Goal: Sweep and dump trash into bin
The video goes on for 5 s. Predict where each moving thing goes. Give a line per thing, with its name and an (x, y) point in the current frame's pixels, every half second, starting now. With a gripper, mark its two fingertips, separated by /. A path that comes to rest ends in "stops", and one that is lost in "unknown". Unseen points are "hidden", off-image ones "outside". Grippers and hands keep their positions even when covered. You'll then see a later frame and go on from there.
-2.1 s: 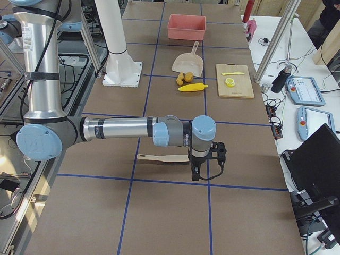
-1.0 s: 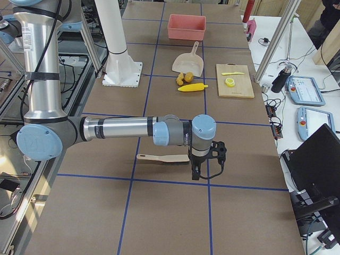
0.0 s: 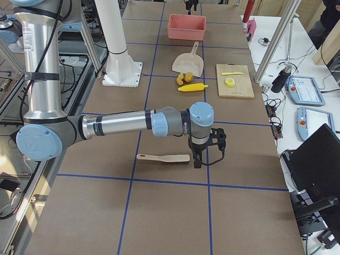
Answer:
beige hand brush: (165, 158) (165, 158) (165, 158) (165, 158) (165, 158) (165, 158) (165, 158) (169, 151) (174, 145) (184, 131) (192, 115)
robot's left gripper: (196, 20)/(189, 23) (198, 25)/(189, 27) (200, 31)/(190, 32) (199, 40)/(189, 41) (199, 44)/(188, 44) (198, 46)/(187, 46) (200, 45)/(190, 46) stops
robot's right gripper: (193, 141)/(195, 158) (175, 133)/(177, 149) (160, 138)/(163, 153) (155, 145)/(158, 160) (151, 146)/(154, 161) (148, 149)/(149, 163) (145, 152)/(146, 165) (145, 158)/(145, 163) (151, 149)/(152, 153) (166, 133)/(167, 137) (173, 118)/(174, 121)

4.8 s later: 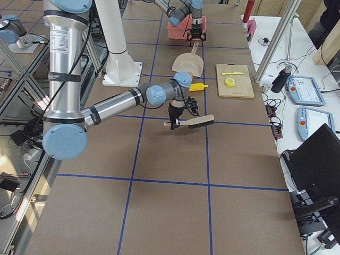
beige hand brush: (191, 122) (191, 106) (184, 99) (184, 95) (184, 91) (185, 84) (186, 77) (187, 72) (188, 68) stops
yellow corn cob: (192, 88) (192, 88) (192, 88) (192, 87) (192, 85) (190, 80) (188, 75) (186, 72) (185, 69) (184, 66) (184, 65)
brown potato: (189, 77) hidden (189, 77) (189, 77) (189, 76) (190, 73) (191, 70) (190, 66) (189, 62) (188, 60) (185, 59)
tan ginger root: hidden hidden (180, 79) (180, 79) (180, 78) (181, 75) (181, 73) (177, 73) (174, 73) stops
robot's left gripper: (202, 47)/(191, 48) (201, 48)/(191, 48) (200, 49)/(191, 49) (197, 50)/(193, 50) (195, 50)/(195, 50) (195, 50)/(195, 50) (195, 50)/(195, 50) (195, 50)/(195, 50) (194, 49)/(194, 49) (194, 49)/(194, 49) (192, 47)/(192, 47)
robot's right gripper: (171, 126)/(172, 130) (172, 109)/(173, 111) (166, 101)/(167, 103) (164, 96)/(164, 98) (168, 92)/(169, 94) (170, 84)/(171, 86) (168, 78)/(169, 81) (168, 71)/(168, 74) (170, 65)/(170, 68) (173, 60)/(172, 63) (171, 61)/(170, 64)

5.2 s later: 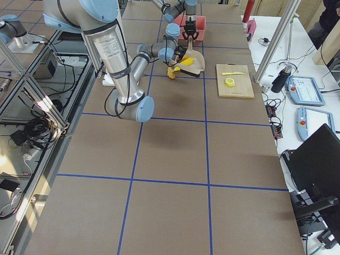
beige hand brush: (185, 69) (169, 72) (159, 75) (160, 74) (163, 74) (166, 73) (168, 71) (171, 68) (172, 66) (173, 62) (175, 60)
beige dustpan: (190, 58) (186, 58) (183, 58) (181, 57) stops
yellow corn cob: (184, 64) (180, 63) (177, 62) (175, 62) (174, 61) (174, 60) (174, 60) (175, 60) (177, 59) (179, 57) (180, 57)
brown potato: (184, 58) (180, 57) (177, 57) (174, 56) stops
tan ginger root: (171, 73) (170, 72) (170, 72) (170, 72) (169, 71) (169, 70) (172, 67) (174, 64) (176, 63) stops
robot's left gripper: (191, 46)/(190, 46) (189, 46)/(188, 46) (186, 46)/(185, 46) (184, 46)/(184, 46) (183, 46)/(183, 46) stops
robot's right gripper: (167, 62)/(166, 65) (150, 65)/(148, 67) (142, 68)/(140, 70) (143, 68)/(141, 70) (146, 67)/(145, 69) (151, 66)/(149, 69) (152, 64)/(151, 67) (154, 62)/(153, 65) (155, 59)/(154, 62) (156, 55)/(155, 58) (158, 51)/(156, 54)

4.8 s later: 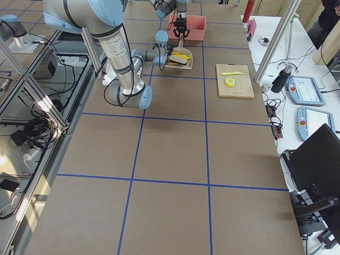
beige hand brush: (174, 59) (175, 60) (177, 61) (179, 62) (185, 58) (191, 55) (196, 61) (200, 84) (199, 105) (191, 123) (185, 136)
beige dustpan: (178, 57) (179, 56) (180, 56) (181, 55) (184, 52) (188, 48) (192, 39) (198, 21) (200, 9) (195, 8) (192, 8)
yellow corn cob: (180, 57) (180, 57) (181, 57) (182, 56) (186, 53) (189, 50) (193, 41) (196, 23) (196, 11) (193, 10) (192, 12)
brown potato: (175, 54) (176, 54) (176, 54) (177, 54) hidden hidden hidden hidden (191, 10) (187, 8) (186, 11)
tan ginger root: (175, 63) (178, 62) (181, 61) (183, 60) hidden hidden hidden hidden (202, 12) (198, 11) (196, 13)
robot's left gripper: (182, 44)/(182, 44) (182, 44)/(182, 44) (182, 44)/(182, 44) (183, 44)/(182, 44) (183, 43)/(183, 43) (183, 42)/(183, 42) (189, 33)/(188, 33) (193, 13)/(193, 13) outside outside outside
robot's right gripper: (157, 52)/(156, 55) (159, 51)/(158, 54) (160, 53)/(159, 56) (159, 54)/(158, 58) (159, 47)/(158, 51) (164, 40)/(162, 44) (175, 47)/(173, 51) (180, 71)/(178, 76) (171, 98)/(170, 103) (165, 122)/(164, 126) (162, 133)/(161, 137)

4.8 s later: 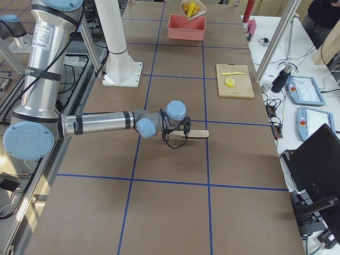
beige hand brush: (187, 134) (183, 138) (179, 142) (176, 145) stops
beige dustpan: (193, 8) (190, 8) (187, 7) (186, 7) (184, 13) (178, 30) (178, 40) (179, 51) (179, 60) stops
yellow corn cob: (191, 9) (193, 17) (195, 25) (197, 29) stops
brown potato: (185, 7) (188, 16) (190, 24) (191, 29) stops
tan ginger root: (196, 10) (195, 18) (194, 26) (193, 30) stops
robot's left gripper: outside outside outside outside outside (182, 18)/(181, 18) (181, 36)/(181, 36) (183, 43)/(183, 43) (184, 44)/(184, 44) (190, 43)/(179, 42) (195, 34)/(185, 36)
robot's right gripper: (164, 131)/(163, 135) (159, 134)/(158, 139) (156, 140)/(155, 144) (154, 143)/(154, 147) (155, 144)/(155, 149) (157, 144)/(157, 148) (160, 139)/(160, 151) (175, 136)/(175, 151) (190, 141)/(191, 157) (193, 155)/(193, 172) (198, 160)/(198, 178)

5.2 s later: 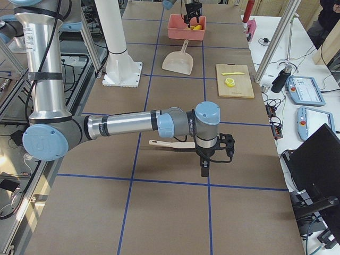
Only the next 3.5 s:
robot's left gripper: (198, 25)/(190, 30) (192, 3)/(190, 9) (185, 3)/(185, 7) (181, 3)/(181, 6) outside/(179, 3) outside/(179, 1) outside/(177, 1) outside/(176, 0)
robot's right gripper: (203, 158)/(204, 176) (203, 154)/(203, 172) (202, 151)/(201, 169) (201, 153)/(200, 171) (200, 154)/(199, 172) stops

